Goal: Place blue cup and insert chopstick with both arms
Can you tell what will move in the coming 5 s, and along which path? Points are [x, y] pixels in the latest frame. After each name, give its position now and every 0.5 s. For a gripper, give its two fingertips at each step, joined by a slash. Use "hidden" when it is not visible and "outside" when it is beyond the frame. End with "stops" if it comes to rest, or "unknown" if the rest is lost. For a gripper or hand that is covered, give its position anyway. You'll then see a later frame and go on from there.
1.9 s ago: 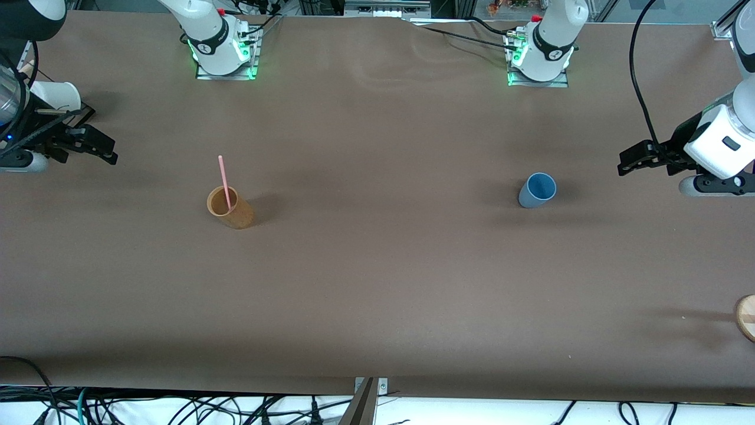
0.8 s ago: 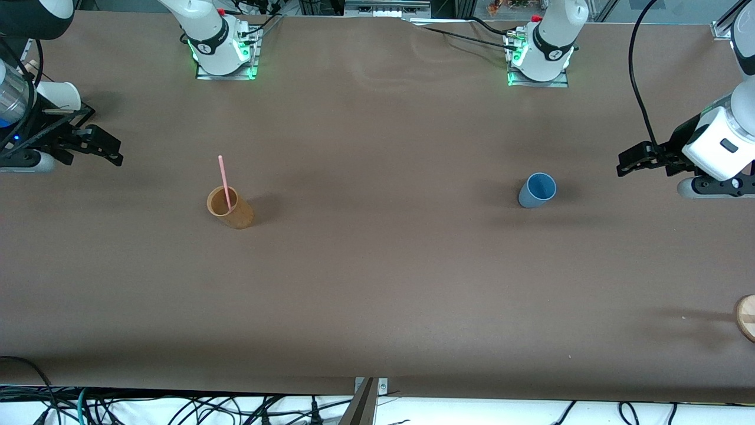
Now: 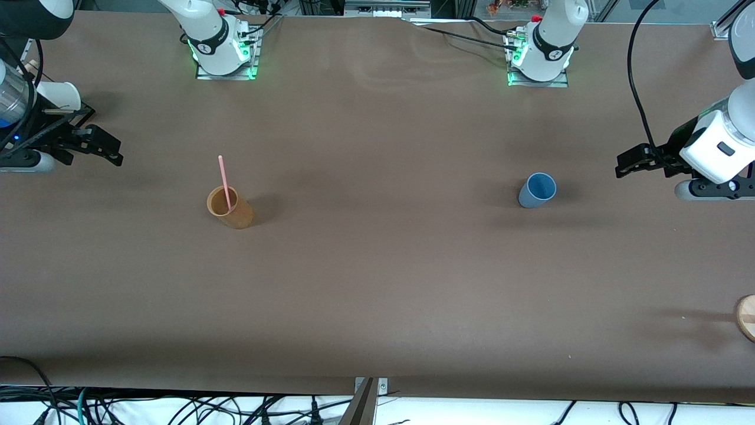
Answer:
blue cup: [537, 190] [537, 190] [537, 190] [537, 190] [537, 190] [537, 190] [537, 190] [537, 190] [532, 191] [509, 196] [487, 201]
robot's left gripper: [619, 173]/[663, 172] [618, 178]/[663, 178] [601, 193]/[643, 192] [577, 210]/[614, 209] [559, 207]/[592, 206] [548, 195]/[581, 196] [541, 189]/[573, 191] [539, 189]/[567, 191] [549, 192]/[554, 192] [553, 197]/[555, 197] [526, 202]/[528, 202]

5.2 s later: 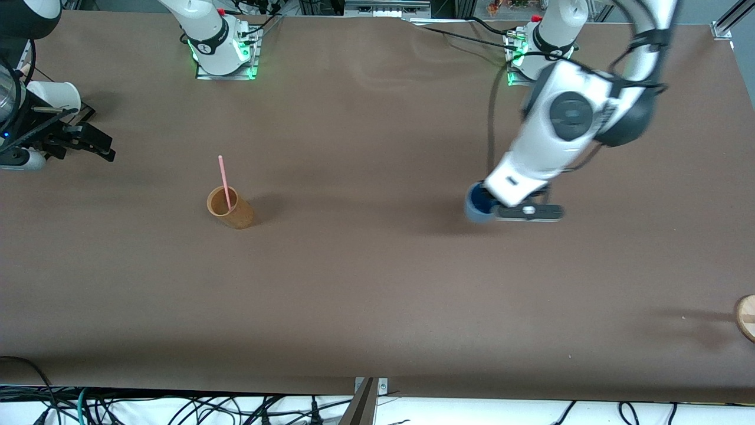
blue cup: [480, 203] [422, 208] [366, 213] [357, 215] stops
robot's left gripper: [497, 202]/[499, 202] [417, 205]/[419, 205] [380, 210]/[382, 210] [370, 212]/[371, 212] [363, 213]/[378, 211] [378, 216]/[413, 213] [429, 229]/[470, 224] [524, 236]/[568, 233] [620, 224]/[663, 222] [659, 205]/[701, 200] [668, 190]/[710, 188]
robot's right gripper: [66, 155]/[111, 157] [66, 155]/[111, 157] [66, 155]/[111, 157] [66, 155]/[111, 157] [67, 155]/[112, 157] [75, 155]/[119, 156] [133, 165]/[174, 167] [187, 174]/[223, 176] [208, 179]/[236, 182] [218, 177]/[230, 178] [223, 177]/[226, 177]

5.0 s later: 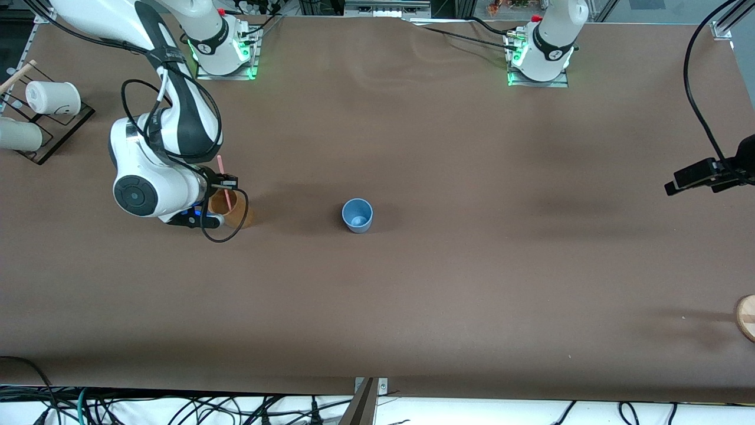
pink chopstick: [225, 188] [216, 166] [211, 145] [268, 139] [339, 167] [347, 180] [354, 194] stops
robot's left gripper: [668, 190]/[710, 188] [664, 176]/[709, 177] [652, 173]/[700, 176] [643, 174]/[691, 178] stops
robot's right gripper: [223, 177]/[226, 177] [213, 166]/[216, 166] [203, 132]/[207, 132] [265, 124]/[268, 123] [335, 152]/[338, 153] [342, 164]/[344, 164] [339, 175]/[348, 176] [306, 183]/[340, 187] [205, 208]/[243, 214] [121, 200]/[163, 203] [108, 187]/[149, 187]

